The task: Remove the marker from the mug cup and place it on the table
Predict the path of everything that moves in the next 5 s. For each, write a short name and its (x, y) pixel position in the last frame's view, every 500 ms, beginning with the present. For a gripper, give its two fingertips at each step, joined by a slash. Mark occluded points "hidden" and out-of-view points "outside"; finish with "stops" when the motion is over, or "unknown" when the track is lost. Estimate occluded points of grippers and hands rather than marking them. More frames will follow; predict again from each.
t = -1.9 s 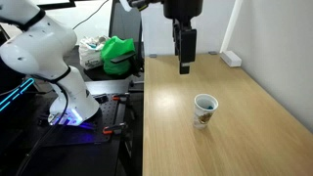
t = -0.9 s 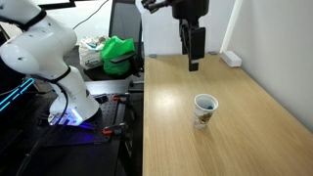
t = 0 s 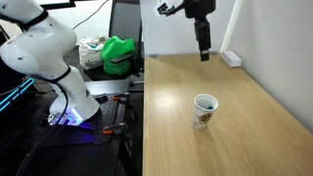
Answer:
gripper: (207, 60)/(203, 48) (209, 58)/(209, 47) (213, 59)/(218, 49) (216, 58)/(225, 49) (217, 60)/(229, 50) (215, 63)/(231, 54) (217, 65)/(234, 56) (218, 66)/(234, 56) (218, 66)/(234, 56) (217, 67)/(235, 57) (205, 69)/(225, 61)

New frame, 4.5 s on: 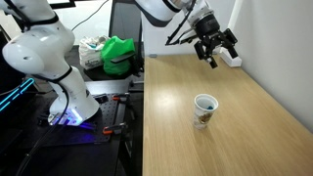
gripper: (216, 67)/(234, 57) (205, 70)/(224, 62) (204, 76)/(225, 69) (207, 82)/(221, 77) (208, 86)/(216, 84) (204, 90)/(214, 87) (205, 95)/(213, 92) (203, 97)/(213, 94) (201, 98)/(211, 96) (202, 101)/(211, 99) (202, 102)/(211, 99)

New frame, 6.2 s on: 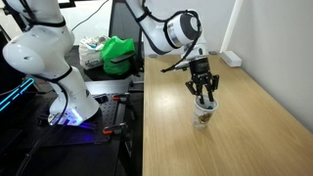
gripper: (203, 103)/(211, 101) (202, 105)/(210, 102) (201, 106)/(209, 104) (201, 107)/(209, 105) (201, 107)/(209, 105) (202, 107)/(209, 105) (203, 107)/(210, 105) (203, 107)/(210, 105) (203, 108)/(210, 106) (205, 108)/(211, 107) (207, 108)/(210, 107)

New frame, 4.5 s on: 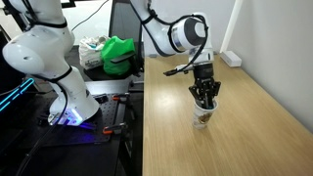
green and white marker: (204, 117) (205, 117) (205, 116) (205, 113) (205, 111) (204, 106) (204, 99) (207, 90) (211, 83) (215, 72) (216, 64)
gripper: (205, 108)/(211, 107) (207, 108)/(210, 107) (207, 107)/(210, 106) (206, 105)/(208, 104) (207, 102)/(209, 101) (206, 97)/(208, 96) (205, 89)/(207, 88) (206, 80)/(209, 79) (210, 72)/(212, 71) (213, 62)/(215, 61) (215, 51)/(217, 50)

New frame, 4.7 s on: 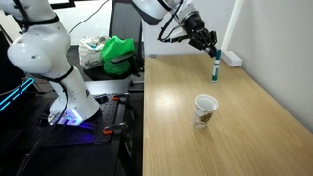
green and white marker: (217, 66) (215, 62) (214, 58) (213, 55) (211, 54) (207, 55) (203, 57) (199, 58) (196, 60) (194, 62) (194, 66)
gripper: (214, 56)/(217, 55) (215, 49)/(217, 48) (212, 49)/(214, 48) (211, 46)/(212, 46) (210, 46)/(211, 46) (208, 48)/(208, 47) (204, 50)/(204, 49) (201, 53)/(202, 52) (201, 57)/(201, 55) (200, 59)/(200, 58) (198, 60)/(198, 59)

